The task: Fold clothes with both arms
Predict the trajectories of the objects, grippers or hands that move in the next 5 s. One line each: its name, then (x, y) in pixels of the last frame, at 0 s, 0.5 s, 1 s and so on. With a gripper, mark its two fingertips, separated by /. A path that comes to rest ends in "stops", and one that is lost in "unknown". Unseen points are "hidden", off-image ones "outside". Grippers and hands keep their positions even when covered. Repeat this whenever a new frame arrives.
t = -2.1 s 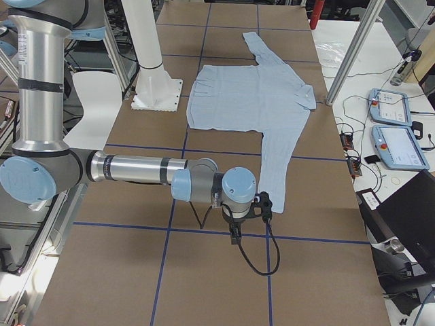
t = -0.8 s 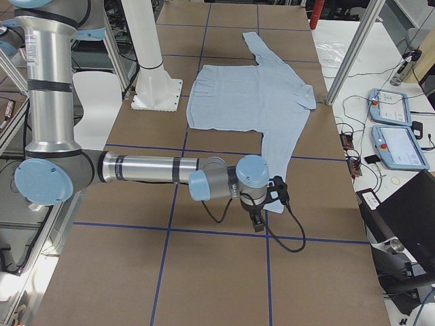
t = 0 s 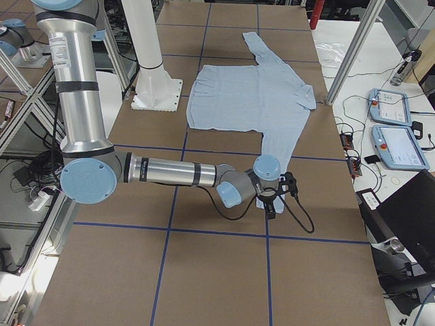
light blue long-sleeved shirt: (256, 106) (256, 106) (256, 106) (256, 106) (256, 106) (256, 106) (256, 105) (255, 103) (254, 100) (253, 97) (252, 96)
robot's right gripper: (264, 194)/(269, 215) (263, 196)/(268, 215) (262, 198)/(266, 216) (261, 200)/(264, 214) (261, 201)/(264, 211) (261, 202)/(263, 209) (265, 198)/(265, 199) (272, 166)/(273, 167) (276, 115)/(276, 115) (270, 83)/(270, 84) (264, 78)/(264, 79)

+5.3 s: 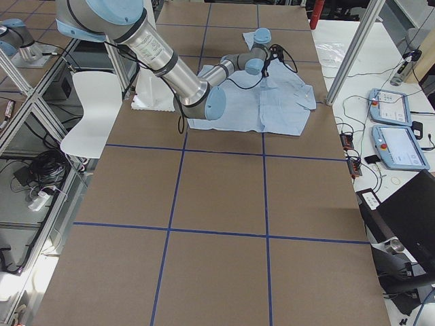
robot's left gripper: outside outside outside outside outside outside/(254, 2) (251, 10)/(253, 14) (246, 23)/(249, 28) (246, 28)/(249, 33) stops
robot's right gripper: (264, 76)/(264, 77) (265, 76)/(265, 76) (264, 73)/(264, 74) (261, 70)/(262, 72) (258, 62)/(261, 71) (256, 60)/(258, 70) (257, 67)/(259, 78) (253, 76)/(256, 87) stops

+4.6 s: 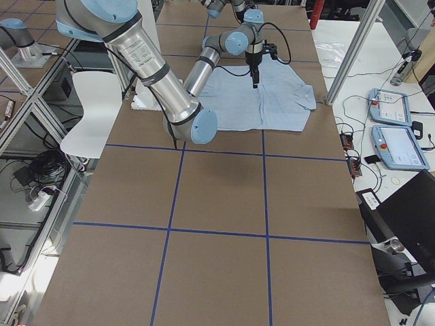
robot's left gripper: (246, 31)/(248, 35) (246, 32)/(248, 35) (246, 32)/(248, 35) (246, 32)/(248, 35) (246, 32)/(247, 35) (245, 33)/(247, 36) (245, 34)/(246, 36) (247, 34)/(247, 34) (256, 33)/(256, 34) (267, 34)/(267, 34) (277, 33)/(277, 33)
robot's right gripper: (252, 77)/(255, 88) (252, 76)/(255, 87) (252, 77)/(255, 88) (251, 77)/(254, 88) (251, 78)/(254, 89) (251, 77)/(254, 88) (251, 77)/(254, 88) (252, 78)/(255, 89) (250, 85)/(253, 97) (246, 99)/(249, 111) (241, 105)/(245, 117)

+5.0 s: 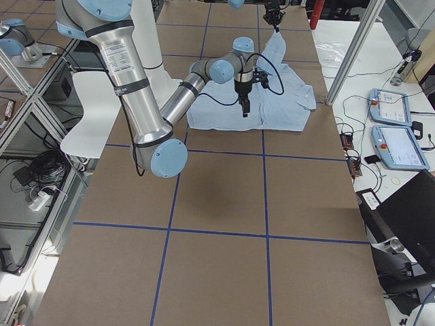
robot's left gripper: (277, 33)/(277, 33) (277, 41)/(277, 41) (277, 43)/(277, 43) (274, 49)/(274, 49) (269, 78)/(269, 78) (260, 100)/(263, 100) (252, 98)/(262, 99) (246, 83)/(254, 85) (237, 62)/(241, 66) (234, 57)/(237, 61) (233, 58)/(236, 62)
robot's right gripper: (241, 105)/(245, 117) (241, 105)/(245, 117) (241, 105)/(245, 117) (241, 105)/(245, 117) (241, 105)/(245, 117) (241, 105)/(245, 117) (241, 105)/(245, 117) (232, 104)/(233, 116) (213, 105)/(214, 117) (207, 114)/(207, 126) (204, 119)/(204, 131)

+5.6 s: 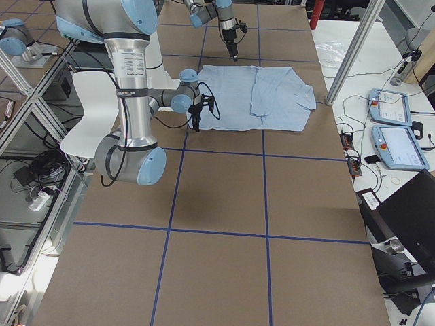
robot's left gripper: (232, 58)/(236, 62) (233, 58)/(236, 62) (233, 58)/(236, 62) (233, 58)/(236, 62) (233, 58)/(236, 62) (233, 59)/(236, 63) (232, 59)/(235, 63) (218, 60)/(221, 66) (205, 64)/(207, 71) stops
robot's right gripper: (199, 121)/(198, 132) (198, 122)/(197, 131) (197, 125)/(197, 130) (197, 127)/(197, 132) (196, 127)/(196, 131) (195, 126)/(195, 126) (195, 119)/(195, 119) (196, 114)/(196, 114) (197, 111)/(197, 111) stops

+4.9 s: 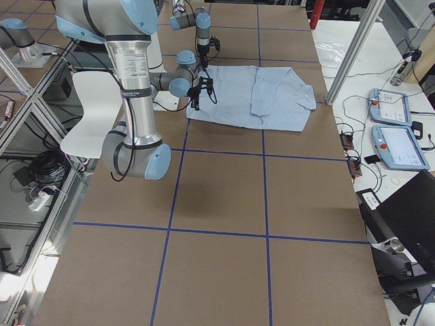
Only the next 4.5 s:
robot's left gripper: (203, 65)/(205, 71) (204, 66)/(205, 71) (207, 65)/(208, 69) (207, 66)/(208, 70) (207, 66)/(208, 70) (207, 68)/(207, 69) (208, 68)/(208, 68) (213, 64)/(213, 64) (216, 61)/(216, 61) (216, 61)/(216, 61)
robot's right gripper: (198, 110)/(198, 110) (198, 110)/(198, 110) (198, 110)/(198, 110) (198, 111)/(198, 111) (198, 111)/(198, 111) (199, 111)/(199, 111) (200, 111)/(200, 111) (205, 108)/(205, 108) (209, 106)/(209, 106) (210, 106)/(210, 106)

